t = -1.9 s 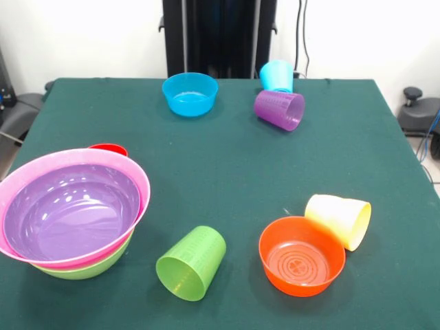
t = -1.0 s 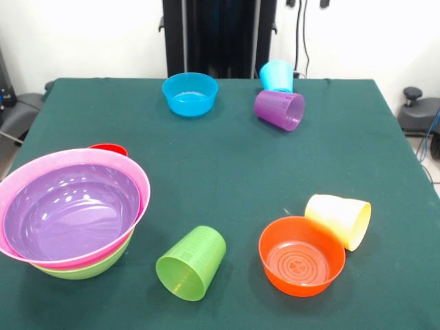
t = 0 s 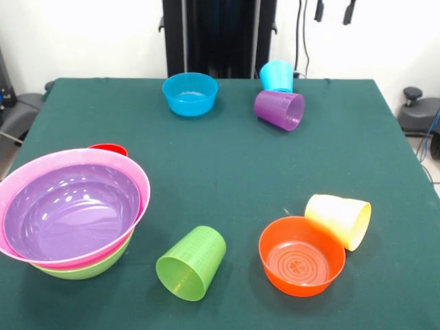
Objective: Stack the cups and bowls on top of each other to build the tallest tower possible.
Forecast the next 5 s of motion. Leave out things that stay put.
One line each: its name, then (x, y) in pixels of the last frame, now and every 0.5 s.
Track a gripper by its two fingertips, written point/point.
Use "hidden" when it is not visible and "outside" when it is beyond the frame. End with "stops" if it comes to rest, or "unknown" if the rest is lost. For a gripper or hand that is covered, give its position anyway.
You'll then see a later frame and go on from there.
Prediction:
gripper: (346, 24)/(325, 21) (297, 40)/(277, 35) (269, 57)/(249, 52) (248, 67)/(228, 63) (240, 76)/(220, 73) (226, 76)/(207, 74) (227, 79)/(208, 78) (237, 79)/(218, 78) (237, 86)/(219, 86) (237, 91)/(219, 90) (233, 91)/(214, 90)

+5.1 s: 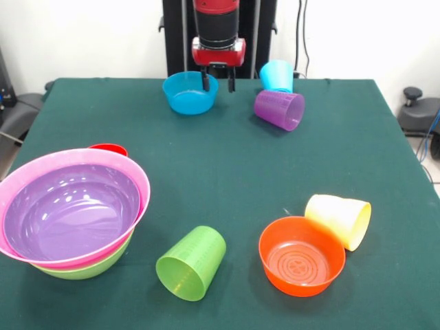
gripper: (233, 91)/(215, 90) (225, 92)/(207, 91) (228, 95)/(209, 95) (230, 103)/(212, 103) (230, 103)/(212, 103) (230, 102)/(212, 102) (229, 102)/(210, 102) (224, 100)/(204, 99) (227, 100)/(207, 100) (232, 102)/(213, 102) (232, 110)/(212, 109)

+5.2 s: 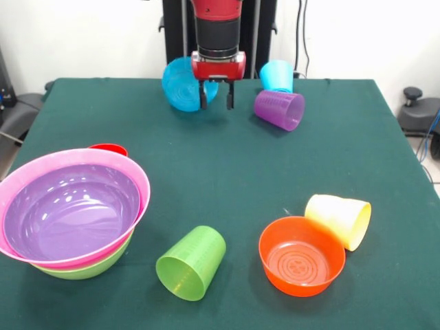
blue bowl: (190, 84) (180, 86) (180, 87) (180, 87) (180, 87) (180, 87) (180, 87) (181, 86) (184, 84) (187, 82) (186, 81)
gripper: (230, 109)/(210, 109) (220, 97)/(200, 95) (215, 86)/(194, 84) (216, 86)/(195, 84) (212, 85)/(192, 83) (211, 77)/(192, 75) (212, 75)/(193, 73) (219, 76)/(201, 75) (222, 78)/(205, 76) stops

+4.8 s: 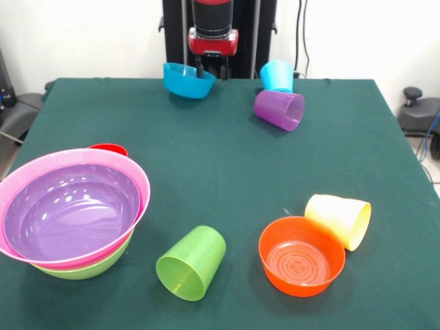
blue bowl: (188, 80) (182, 84) (179, 86) (176, 88) (176, 89) (168, 98) (166, 87) (167, 78) (174, 73) (174, 77) (162, 81)
gripper: (224, 80)/(206, 79) (222, 84)/(204, 83) (214, 96)/(196, 94) (202, 97)/(201, 97) (202, 97)/(201, 97) (199, 95)/(199, 95) (196, 85)/(196, 85) (199, 76)/(199, 76) (209, 70)/(209, 70) (211, 74)/(211, 74) (197, 81)/(197, 81)

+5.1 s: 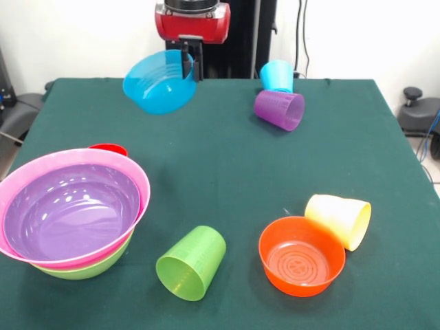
blue bowl: (159, 82) (158, 78) (155, 99) (133, 148) (112, 134) (90, 133) (81, 173) (82, 205) (84, 220) (80, 220) (80, 219)
gripper: (195, 81)/(195, 81) (198, 76)/(198, 76) (199, 94)/(199, 94) (183, 137)/(183, 137) (163, 125)/(163, 125) (143, 123)/(143, 123) (128, 160)/(128, 160) (126, 188)/(126, 188) (140, 196)/(104, 203) (151, 188)/(116, 196) (181, 172)/(147, 181)

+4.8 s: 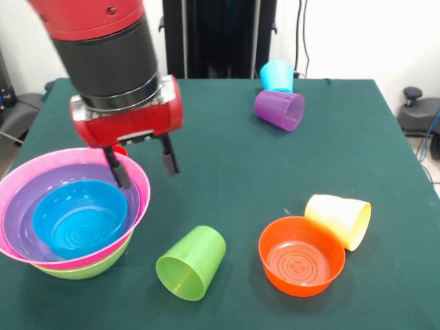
gripper: (168, 178)/(133, 186) (196, 169)/(162, 178) (216, 178)/(184, 188) (243, 193)/(212, 203) (254, 199)/(224, 208) (265, 210)/(236, 219) (301, 210)/(274, 220) (331, 204)/(303, 214) (314, 203)/(286, 212) (306, 190)/(277, 196) (331, 179)/(300, 183)

